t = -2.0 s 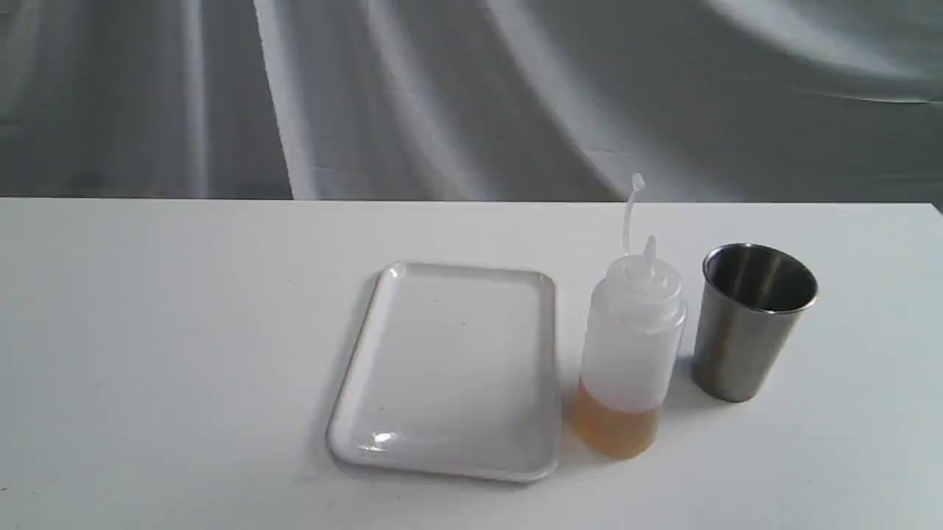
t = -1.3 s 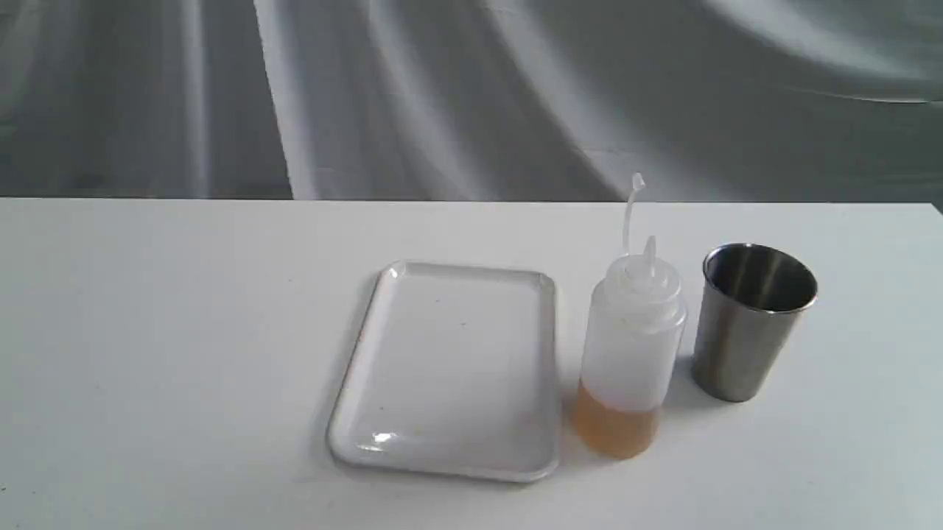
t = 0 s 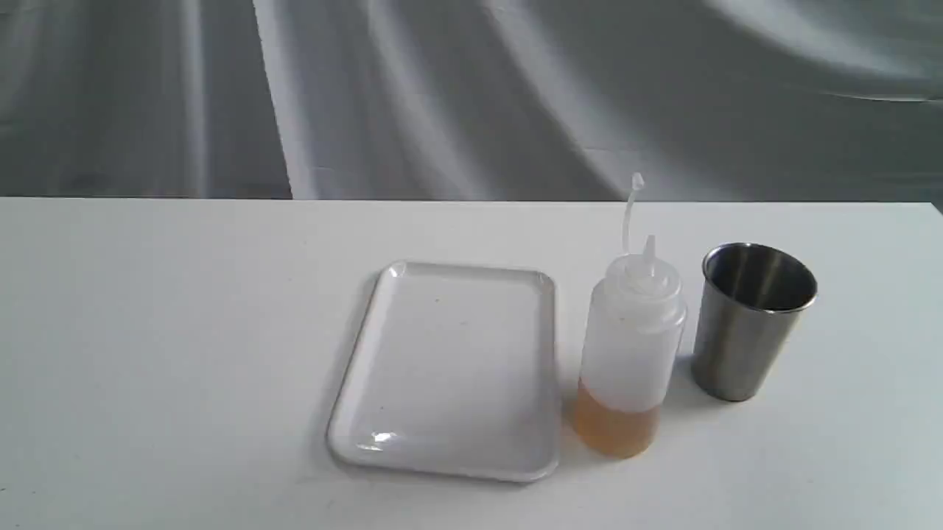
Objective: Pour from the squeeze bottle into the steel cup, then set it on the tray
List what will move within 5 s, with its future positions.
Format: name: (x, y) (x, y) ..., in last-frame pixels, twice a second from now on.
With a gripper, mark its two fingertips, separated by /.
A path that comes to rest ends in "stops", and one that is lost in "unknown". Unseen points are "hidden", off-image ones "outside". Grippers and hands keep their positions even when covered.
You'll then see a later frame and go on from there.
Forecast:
robot's right gripper: outside outside outside outside outside (769, 61)/(769, 61) (758, 268)/(758, 268) (654, 361)/(786, 313) (579, 394)/(706, 338) (580, 358)/(711, 300) (587, 364)/(717, 314)

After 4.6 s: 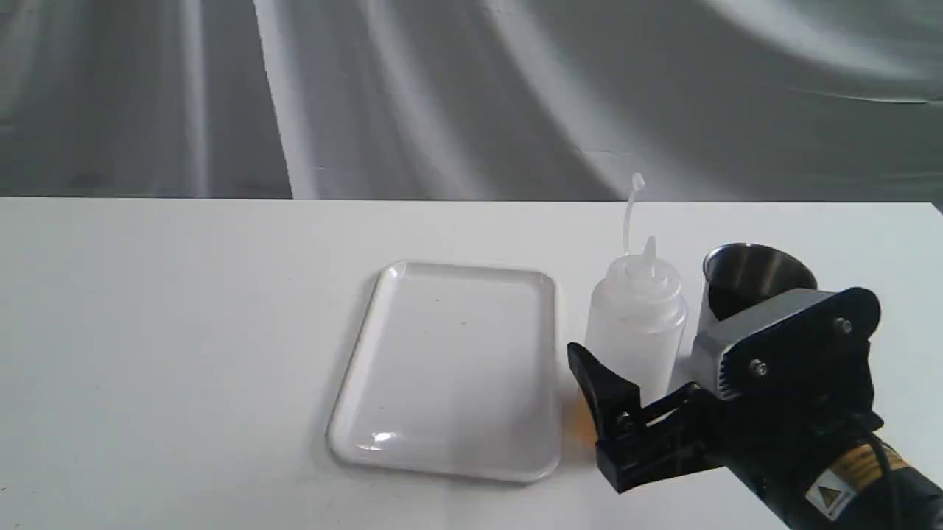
translucent squeeze bottle: (629, 355) (629, 355) (629, 354) (625, 353) (621, 350) (620, 349) (620, 349) (620, 349) (624, 346) (632, 322) (695, 228)
robot's right gripper: (579, 356)/(710, 297) (583, 371)/(711, 321) (561, 367)/(684, 321) (564, 388)/(683, 346) (547, 345)/(666, 314) (564, 358)/(679, 332) (551, 357)/(664, 334) (565, 345)/(678, 336) (578, 344)/(661, 337) (581, 344)/(656, 336) (589, 240)/(672, 231)

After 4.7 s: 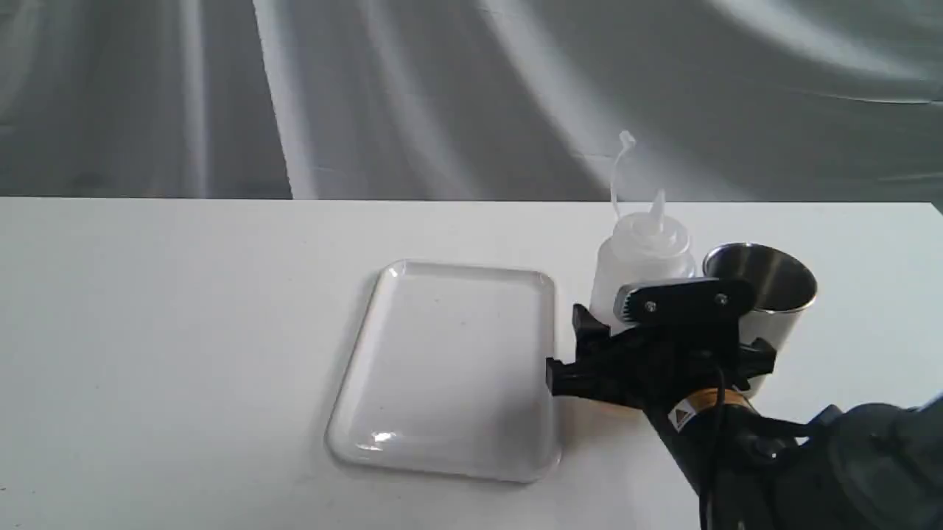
translucent squeeze bottle: (635, 312) (735, 172) (850, 77) (923, 52) (888, 55) (831, 91) (774, 126) (796, 155) (869, 181) (942, 206) (942, 252)
robot's right gripper: (581, 319)/(658, 310) (615, 172)/(708, 162) (801, 44)/(937, 28) (907, 9)/outside (795, 25)/outside (643, 47)/outside (599, 204)/(686, 145) (858, 108)/outside outside outside outside

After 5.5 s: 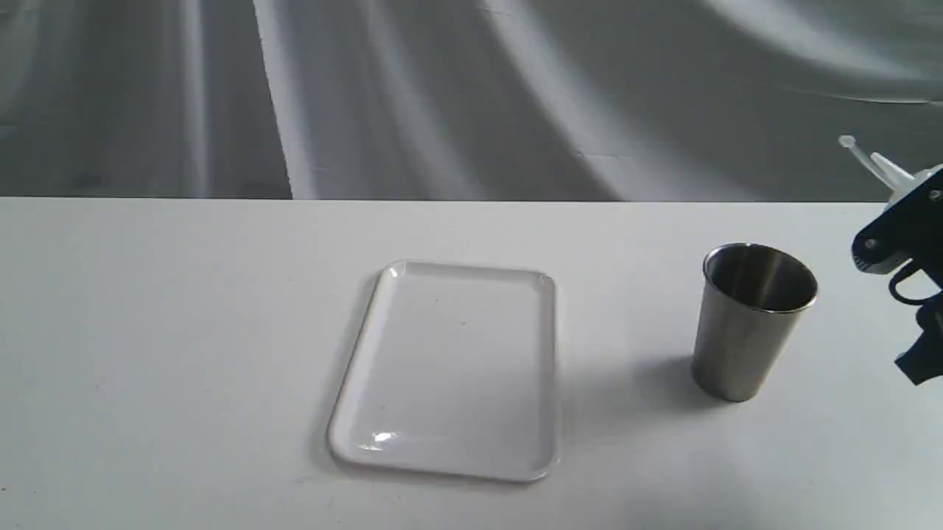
translucent squeeze bottle: (942, 272) (942, 266) (942, 256) (942, 235) (942, 230) (942, 232) (942, 233) (940, 233) (936, 233) (934, 233) (942, 235)

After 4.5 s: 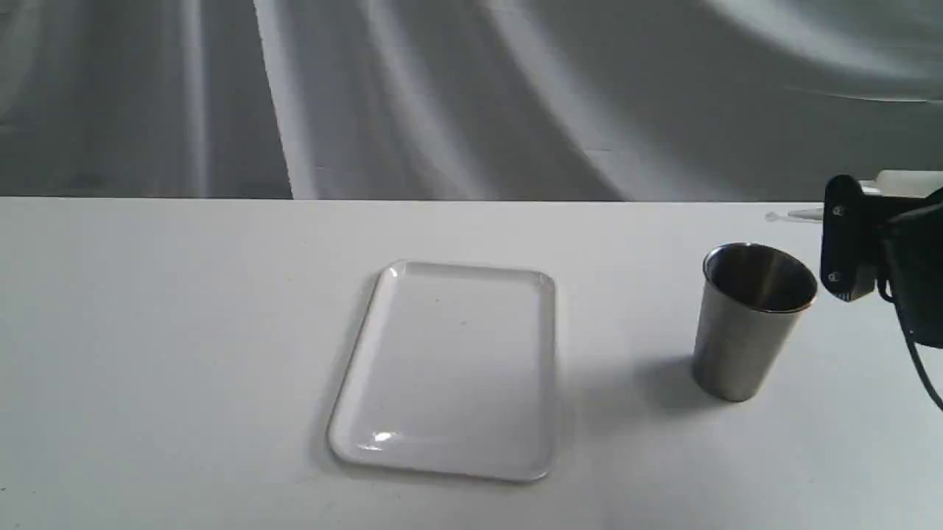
translucent squeeze bottle: (934, 233) (942, 235) (942, 254) (942, 255) (942, 197) (942, 88) (906, 74) (781, 98) (656, 123) (530, 147) (502, 188)
robot's right gripper: outside outside outside outside outside outside (844, 51)/outside (794, 13)/(890, 20) (617, 75)/(709, 71) (454, 182)/(540, 142) (393, 222)/(471, 185)

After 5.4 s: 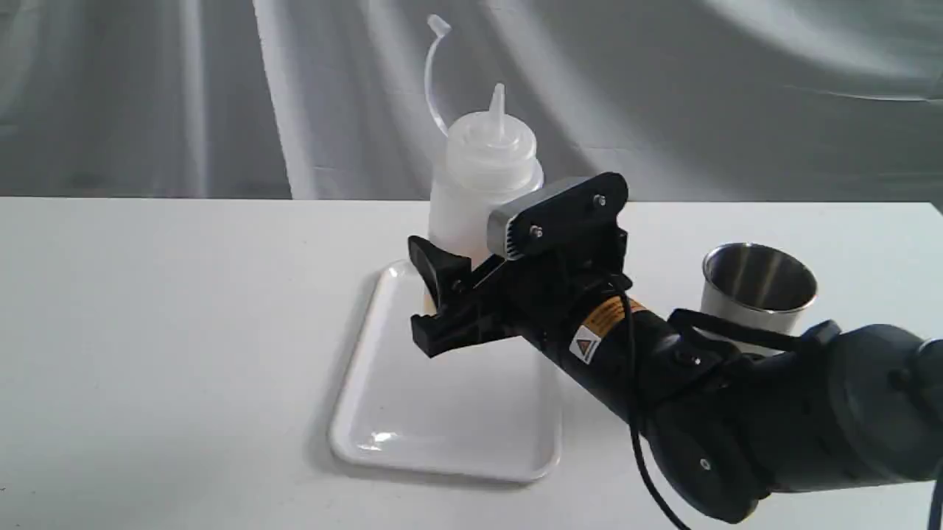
translucent squeeze bottle: (479, 221) (482, 252) (460, 254) (453, 275) (456, 299) (460, 314) (463, 316) (464, 319) (462, 321) (452, 319) (452, 319)
robot's right gripper: (415, 246)/(489, 212) (428, 274)/(500, 244) (398, 268)/(467, 236) (401, 280)/(469, 249) (408, 320)/(472, 289) (412, 323)/(477, 296) (414, 321)/(480, 296) (416, 326)/(481, 302) (416, 326)/(481, 302) (399, 334)/(496, 297) (408, 341)/(508, 302)

